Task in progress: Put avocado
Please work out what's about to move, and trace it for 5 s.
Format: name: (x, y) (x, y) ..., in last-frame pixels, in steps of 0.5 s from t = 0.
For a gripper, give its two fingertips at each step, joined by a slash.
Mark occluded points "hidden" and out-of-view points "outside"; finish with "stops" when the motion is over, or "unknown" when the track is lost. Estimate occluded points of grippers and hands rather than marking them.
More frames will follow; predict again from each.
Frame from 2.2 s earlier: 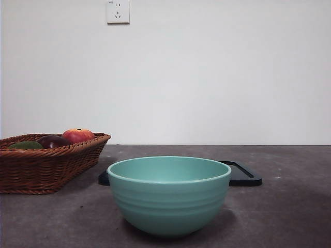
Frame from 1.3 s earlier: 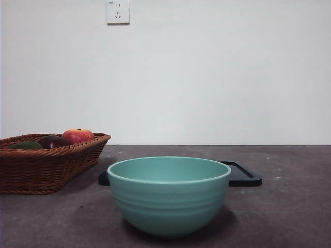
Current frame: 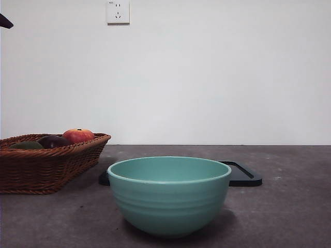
green avocado: (25, 157) (25, 157) (25, 157) (24, 156) (21, 151) (42, 87) (121, 77) (167, 143) (170, 181) (169, 188) (169, 193)
left gripper: (39, 0)/(12, 26) (36, 60)/(1, 83) (54, 140)/(1, 154) (47, 163)/(2, 169) (38, 160)/(8, 161) (66, 94)/(30, 95) (150, 83)/(106, 90) (194, 157)/(147, 154) (194, 199)/(149, 192) (204, 197)/(148, 195) (211, 144)/(144, 159)

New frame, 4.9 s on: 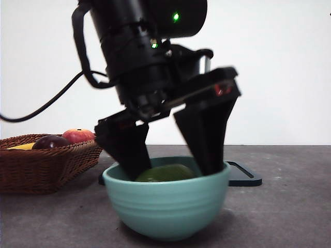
green avocado: (168, 192) (173, 195) (173, 195) (173, 195) (173, 195) (177, 189) (169, 141) (174, 154) (165, 157) stops
teal ribbed bowl: (167, 198) (170, 199) (170, 199) (170, 199) (170, 199) (176, 194) (168, 143) (173, 155) (166, 158) stops
left gripper: (216, 187)/(146, 192) (200, 39)/(139, 78) outside outside outside outside outside outside outside outside outside
right gripper: outside outside outside (226, 13)/(272, 61) (190, 135)/(249, 155) (207, 186)/(224, 189) (199, 140)/(204, 140) (200, 147)/(206, 147) (205, 77)/(251, 81) (285, 20)/(330, 16) outside

